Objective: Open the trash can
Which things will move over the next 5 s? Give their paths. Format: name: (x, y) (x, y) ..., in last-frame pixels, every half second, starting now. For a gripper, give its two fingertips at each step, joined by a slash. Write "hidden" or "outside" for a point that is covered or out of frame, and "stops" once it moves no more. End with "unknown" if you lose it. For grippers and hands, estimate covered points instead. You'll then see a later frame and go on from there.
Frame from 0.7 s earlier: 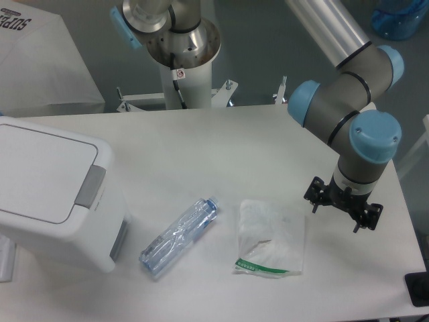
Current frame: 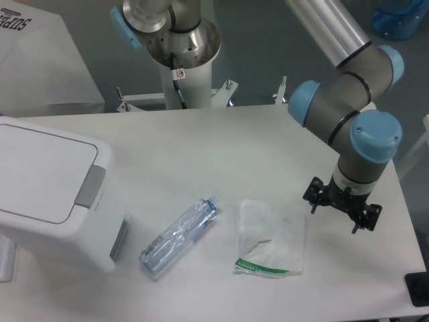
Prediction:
white trash can lid: (39, 173) (39, 173) (39, 173) (39, 173) (39, 173) (39, 173) (39, 173) (39, 173) (39, 173) (31, 164) (12, 142)
gripper: (355, 229)/(317, 211) (338, 233)/(297, 220) (319, 245)/(275, 234) (305, 246)/(259, 238) (285, 247)/(237, 238) (255, 231)/(204, 218) (187, 209)/(134, 191) (147, 206)/(97, 187) (141, 208)/(92, 189) (145, 210)/(96, 193) (145, 211)/(97, 194)

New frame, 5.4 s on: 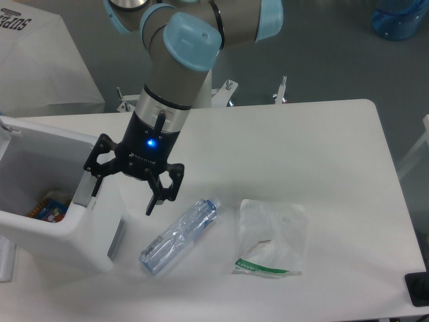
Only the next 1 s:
gripper: (146, 212)/(97, 195) (220, 230)/(170, 215) (350, 252)/(302, 237)

